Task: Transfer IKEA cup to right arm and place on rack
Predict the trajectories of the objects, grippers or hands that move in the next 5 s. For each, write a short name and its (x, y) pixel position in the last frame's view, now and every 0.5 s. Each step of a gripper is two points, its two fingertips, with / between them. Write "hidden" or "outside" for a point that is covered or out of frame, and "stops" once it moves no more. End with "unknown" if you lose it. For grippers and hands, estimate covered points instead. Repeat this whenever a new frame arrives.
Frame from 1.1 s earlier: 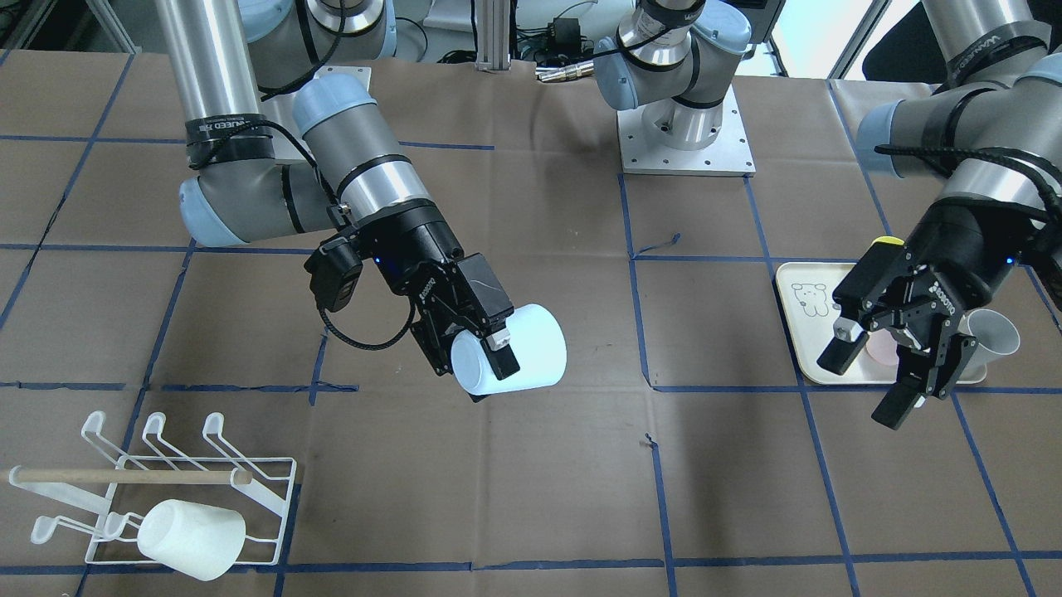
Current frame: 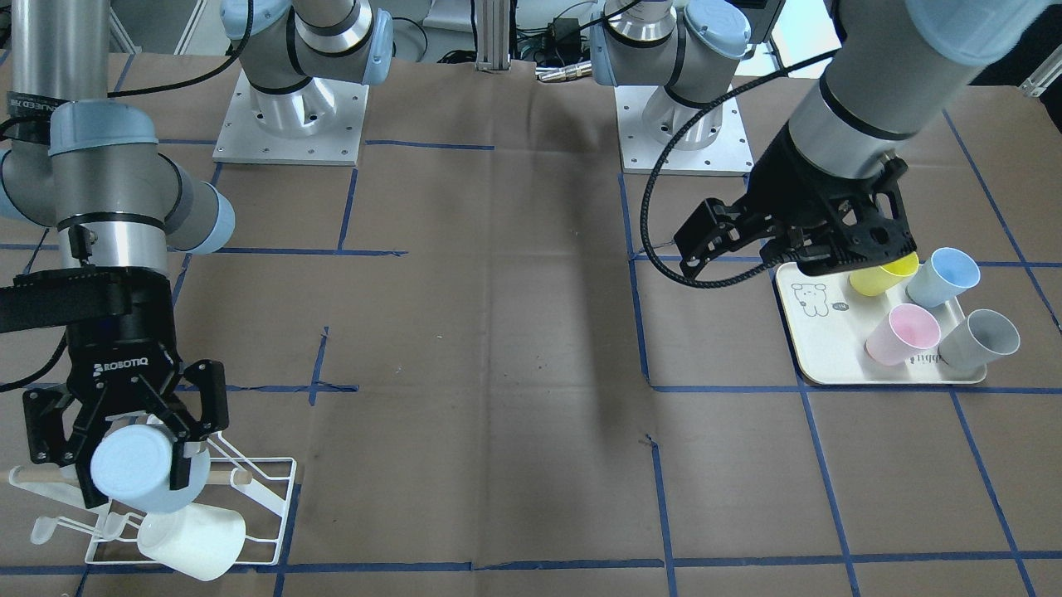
pale blue cup: (148, 468) (90, 489) (33, 511) (5, 526) (18, 532) (33, 534) (45, 535) (56, 536) (65, 537) stops
robot's left gripper: (762, 264)/(690, 275) (769, 220)/(693, 226) stops
robot's right gripper: (177, 490)/(100, 505) (36, 514)/outside outside outside (13, 562)/outside (42, 565)/outside (47, 564)/outside (47, 562)/outside (61, 553)/outside (39, 547)/outside (53, 487)/outside

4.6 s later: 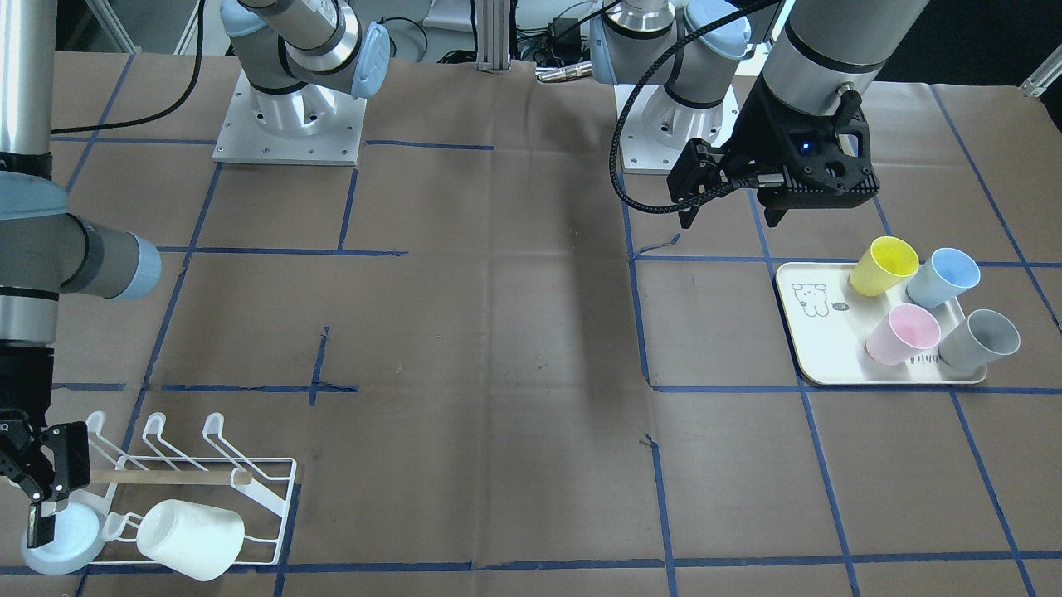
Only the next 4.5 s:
robot's right gripper: (38, 541)/outside (61, 471)/outside (150, 361)/(60, 369) (290, 261)/(215, 273) (309, 200)/(237, 203) (305, 185)/(227, 179) (321, 195)/(242, 192) stops

